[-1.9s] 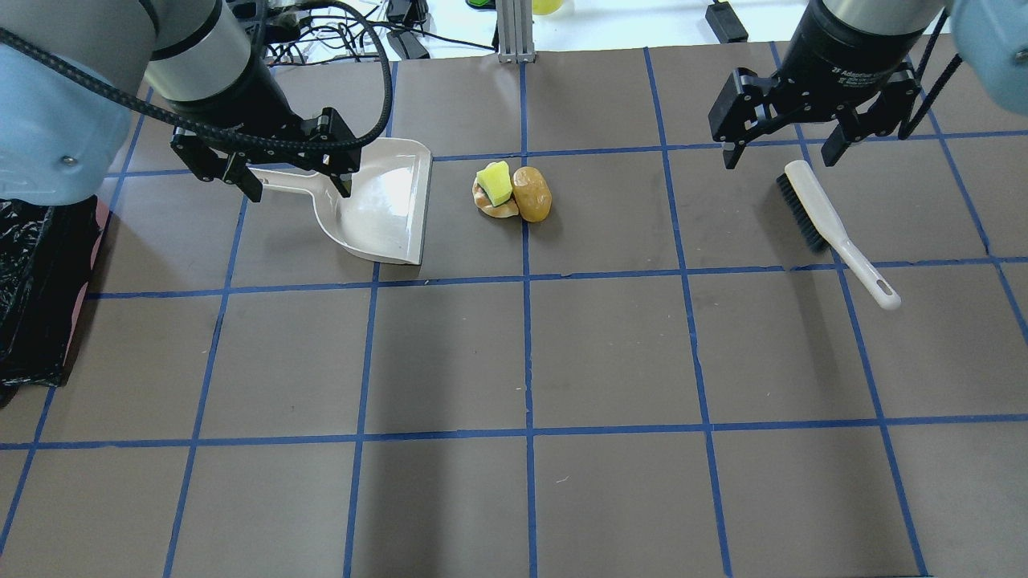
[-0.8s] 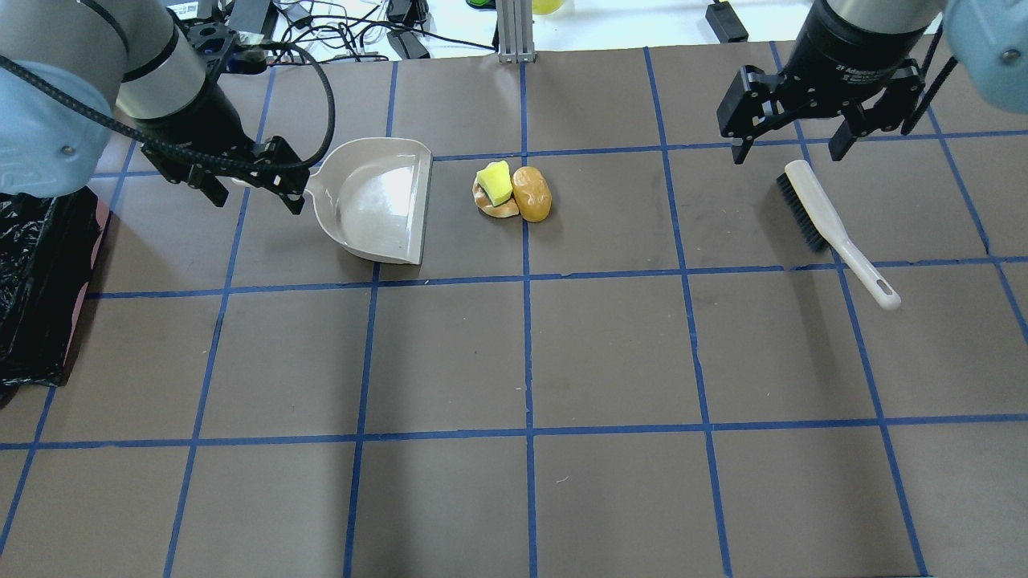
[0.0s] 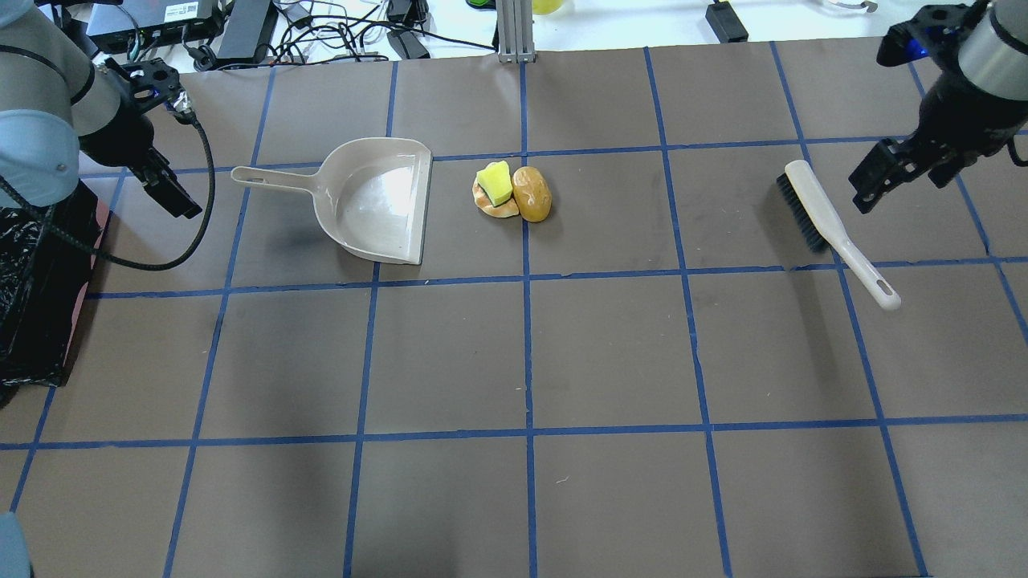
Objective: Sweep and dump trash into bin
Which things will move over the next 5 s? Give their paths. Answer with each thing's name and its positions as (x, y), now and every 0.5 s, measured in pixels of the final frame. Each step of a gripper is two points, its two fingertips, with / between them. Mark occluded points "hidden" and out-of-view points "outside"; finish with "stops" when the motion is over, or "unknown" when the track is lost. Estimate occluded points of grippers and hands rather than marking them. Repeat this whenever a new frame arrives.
white brush with black bristles: (830, 228) (830, 228) (830, 228) (830, 228) (830, 228) (830, 228) (830, 229) (825, 205) (735, 197) (646, 218) (598, 225)
robot's left gripper: (165, 172)/(196, 214) (195, 163)/(211, 212) (234, 156)/(236, 205) (259, 159)/(257, 204) (266, 168)/(264, 209) (273, 185)/(272, 203) stops
robot's right gripper: (860, 207)/(931, 184) (873, 244)/(934, 223) (852, 256)/(906, 237) (842, 270)/(895, 253) (836, 285)/(884, 271) (840, 286)/(878, 275) (855, 284)/(870, 280) (850, 262)/(866, 260) (743, 245)/(760, 244) (640, 269)/(658, 270) (589, 280)/(605, 282)

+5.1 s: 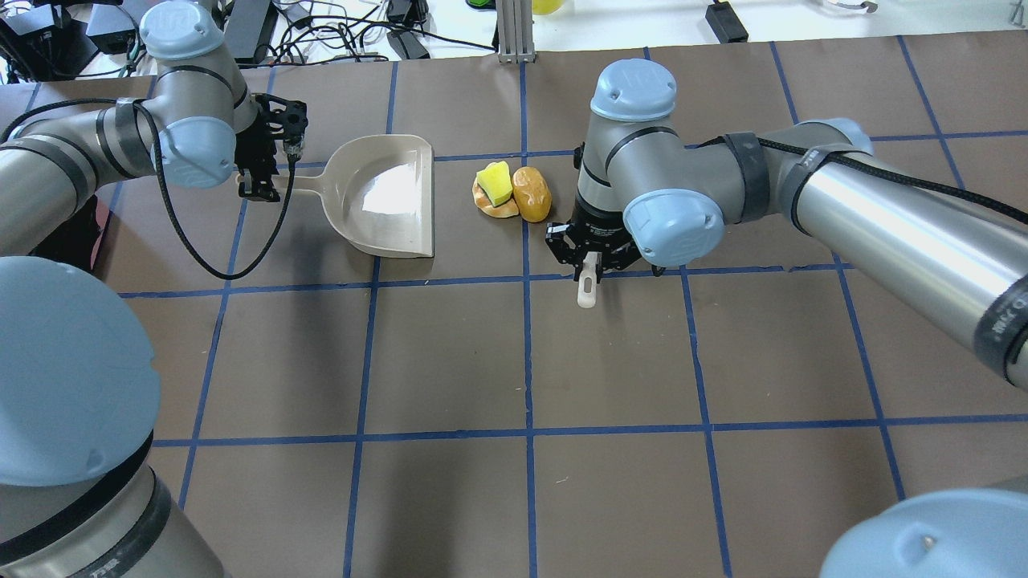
beige dustpan: (366, 194) (366, 194) (366, 194) (366, 194) (366, 194) (365, 193) (363, 192) (360, 189) (342, 177) (269, 150) (153, 163)
white brush with black bristles: (589, 226) (557, 219) (512, 218) (461, 220) (415, 222) (404, 228) (394, 234) (412, 233) (504, 206) (633, 187) (716, 193)
yellow sponge piece: (495, 181) (490, 181) (464, 175) (425, 166) (392, 157) hidden hidden hidden (358, 136) (291, 104) hidden
brown potato: (532, 194) (525, 191) hidden hidden hidden hidden hidden hidden (358, 176) (296, 144) hidden
tan croissant: (491, 201) (489, 202) hidden hidden hidden hidden hidden hidden (380, 149) (295, 118) (167, 135)
robot's left gripper: (276, 186)/(274, 202) (276, 186)/(274, 202) (276, 186)/(274, 202) (276, 186)/(274, 202) (276, 186)/(274, 202) (276, 185)/(274, 201) (275, 184)/(273, 201) (271, 184)/(269, 201) (259, 180)/(259, 197) (177, 166)/(179, 182) (39, 150)/(40, 166)
robot's right gripper: (580, 277)/(597, 279) (549, 266)/(565, 268) (502, 266)/(518, 270) (444, 261)/(460, 266) (393, 269)/(408, 275) (357, 282)/(373, 288) (358, 276)/(374, 282) (391, 277)/(407, 283) (484, 253)/(501, 257) (639, 241)/(658, 242) (753, 256)/(773, 256)

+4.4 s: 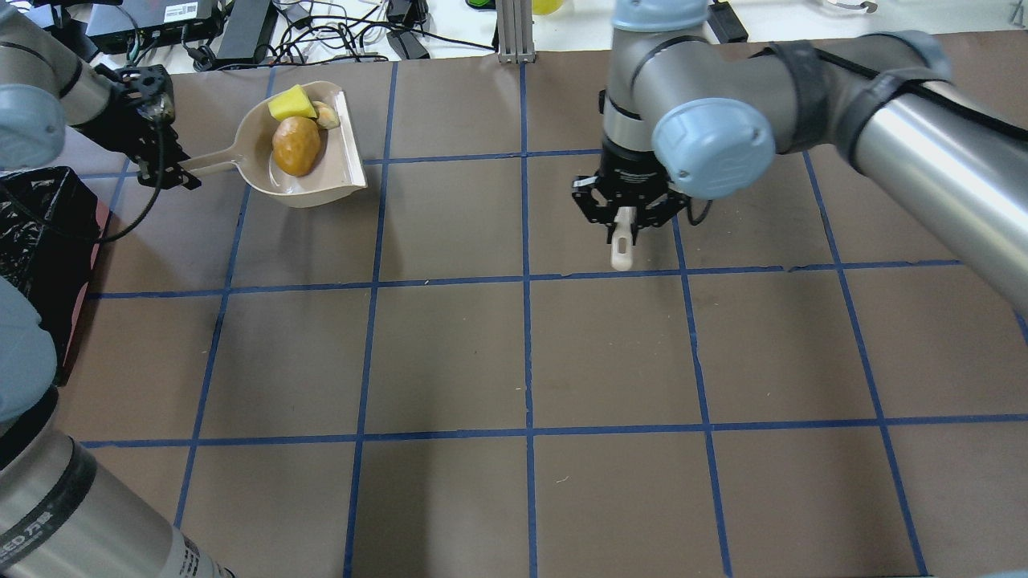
beige dustpan: (289, 148) (173, 161) (56, 174) hidden hidden hidden hidden hidden hidden (37, 167) (121, 139)
white brush with black bristles: (618, 186) (702, 192) (785, 198) (829, 203) stops
tan croissant: (316, 116) (189, 132) (62, 148) hidden hidden hidden (14, 289) (24, 259) (29, 244) stops
robot's left gripper: (195, 172)/(197, 188) (65, 147)/(66, 163) outside outside outside outside outside outside outside outside outside
robot's right gripper: (609, 240)/(628, 242) (738, 256)/(758, 256) (813, 256)/(832, 256) (841, 260)/(859, 260) (843, 262)/(861, 262) (842, 260)/(859, 260) (841, 259)/(858, 258) (840, 260)/(857, 259) (837, 264)/(853, 263) (833, 260)/(864, 258) (839, 234)/(901, 230)

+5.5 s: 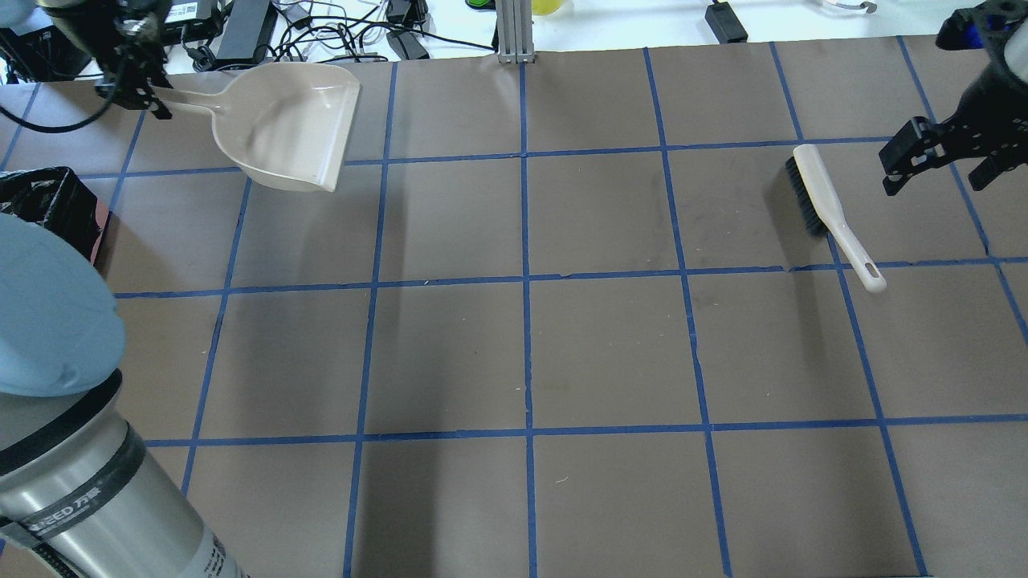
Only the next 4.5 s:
beige dustpan: (275, 124) (348, 151) (376, 168) (380, 181) stops
robot's left gripper: (173, 104)/(166, 120) (256, 128)/(251, 144) (290, 150)/(285, 166) (294, 160)/(290, 176) (290, 160)/(284, 186) (270, 129)/(264, 164) (254, 98)/(266, 134) (225, 110)/(268, 136) (220, 192)/(281, 206) (232, 204)/(301, 209)
robot's right gripper: (888, 189)/(968, 185) (849, 176)/(931, 174) (800, 185)/(881, 179) (745, 197)/(823, 185) (726, 206)/(804, 191) (745, 213)/(825, 194) (748, 212)/(828, 193) stops

